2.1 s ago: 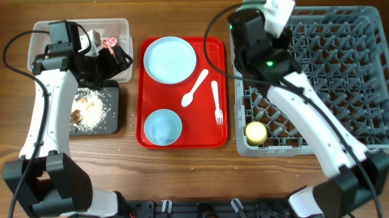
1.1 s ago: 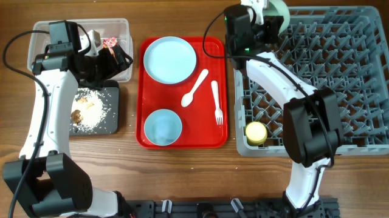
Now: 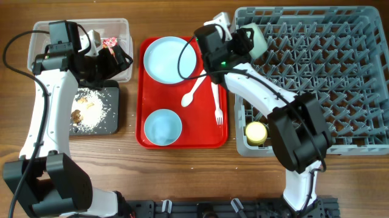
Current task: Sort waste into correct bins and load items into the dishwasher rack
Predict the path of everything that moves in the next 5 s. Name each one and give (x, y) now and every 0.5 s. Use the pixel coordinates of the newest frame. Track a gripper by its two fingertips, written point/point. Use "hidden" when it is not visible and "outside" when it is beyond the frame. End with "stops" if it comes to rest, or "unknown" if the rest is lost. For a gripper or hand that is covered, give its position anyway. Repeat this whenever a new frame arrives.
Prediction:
light blue bowl: (163, 127) (163, 127) (163, 127) (169, 122) (194, 107) (231, 88) (268, 69) (271, 68) hidden (253, 90) (253, 90)
robot's right gripper: (239, 37)/(252, 30) (212, 57)/(231, 46) (180, 104)/(199, 103) (184, 128)/(184, 128) (218, 73)/(218, 73) (283, 63)/(283, 63) (287, 65)/(288, 64) (277, 70)/(278, 70) (227, 87)/(252, 76) (186, 50)/(212, 45) (179, 69)/(193, 74)

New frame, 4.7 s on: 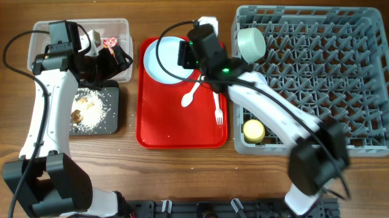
light blue plate: (170, 60) (170, 61) (171, 61) (201, 22) (293, 13) (291, 32) (290, 43) hidden hidden hidden (289, 45)
robot's right gripper: (181, 47)/(202, 48) (181, 69)/(193, 74) (188, 76)/(188, 76) (234, 24)/(235, 24) (334, 16)/(335, 16) (313, 33)/(314, 33) (282, 38)/(310, 34) (229, 16)/(262, 14) (189, 87)/(204, 90) (184, 100)/(199, 105) (184, 95)/(198, 101)

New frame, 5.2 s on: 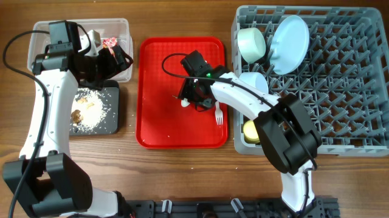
white plastic spoon: (194, 88) (195, 89) (199, 87) (252, 62) (305, 38) hidden (278, 92) (274, 97) stops
robot's right gripper: (183, 96)/(197, 102) (188, 98)/(191, 100) (191, 97)/(192, 97) (234, 55)/(235, 55) (290, 64)/(291, 64) (296, 81)/(297, 81) (284, 93)/(294, 94) (248, 71)/(265, 70) (203, 86)/(219, 82) (207, 111)/(221, 108) (208, 117)/(222, 115)

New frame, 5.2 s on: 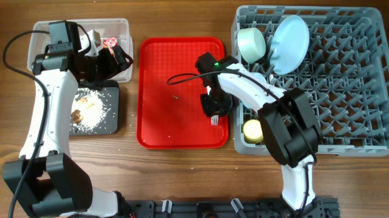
white plastic fork: (215, 104) (214, 102) (220, 95) (271, 90) (288, 100) (284, 113) stops
robot's right gripper: (211, 117)/(220, 115) (213, 114)/(213, 114) (214, 100)/(214, 100) (281, 88)/(281, 88) (283, 113)/(297, 114) (286, 85)/(310, 88) (306, 76)/(351, 84) (354, 68)/outside (306, 90)/(351, 90) (284, 105)/(322, 102) (275, 112)/(309, 109)

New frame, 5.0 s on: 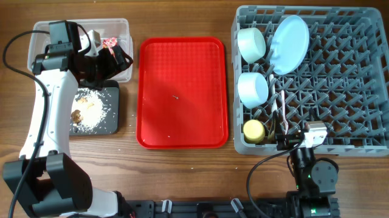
robot's left gripper: (108, 75)/(132, 61) (108, 75)/(132, 61) (101, 73)/(127, 60) (85, 76)/(122, 78) (95, 107)/(130, 110) (94, 114)/(127, 113) stops

